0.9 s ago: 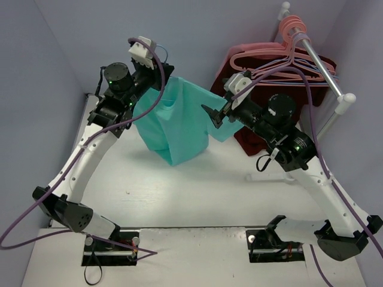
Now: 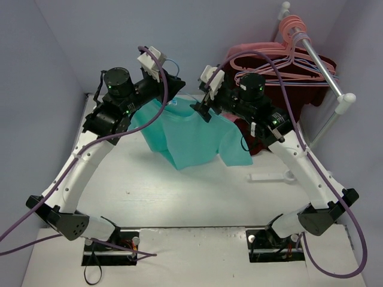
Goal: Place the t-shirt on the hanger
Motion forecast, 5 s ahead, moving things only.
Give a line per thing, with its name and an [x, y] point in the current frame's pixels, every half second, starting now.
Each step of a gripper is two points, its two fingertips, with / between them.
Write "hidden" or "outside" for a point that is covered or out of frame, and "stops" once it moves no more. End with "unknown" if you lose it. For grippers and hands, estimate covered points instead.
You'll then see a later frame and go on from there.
teal t-shirt: [189, 133] [192, 137] [196, 140] [212, 142] [230, 140] [254, 157] [263, 151] [263, 140] [265, 136] [267, 133] [267, 132]
light blue hanger: [177, 97] [181, 103] [185, 107] [205, 106] [244, 101] [271, 121] [293, 104] [301, 90] [299, 83] [298, 83] [295, 84]
robot's left gripper: [181, 81]/[182, 82] [185, 89]/[186, 90] [188, 91]/[191, 95] [151, 90]/[169, 97] [128, 102]/[148, 105] [111, 109]/[133, 111] [117, 111]/[137, 113] [122, 112]/[142, 115] [115, 117]/[136, 120] [114, 121]/[135, 125] [111, 122]/[132, 126]
robot's right gripper: [191, 104]/[203, 83] [192, 125]/[198, 108] [200, 120]/[200, 120] [222, 121]/[222, 121] [257, 120]/[257, 120] [280, 142]/[280, 142] [293, 126]/[293, 126] [294, 113]/[294, 113] [299, 104]/[299, 104] [288, 103]/[288, 103] [268, 97]/[278, 103]

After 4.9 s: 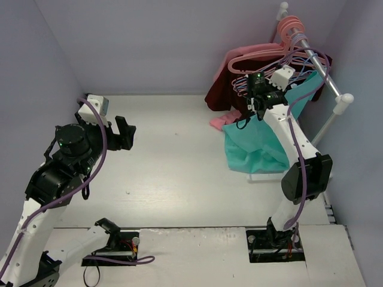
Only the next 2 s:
robot's left gripper: [112, 122]/[133, 126] [107, 122]/[129, 125] [90, 129]/[113, 131] [90, 150]/[112, 152] [88, 153]/[110, 153]
robot's right gripper: [275, 100]/[278, 102] [263, 86]/[286, 96] [296, 116]/[327, 122] [301, 150]/[331, 153] [299, 153]/[329, 157]

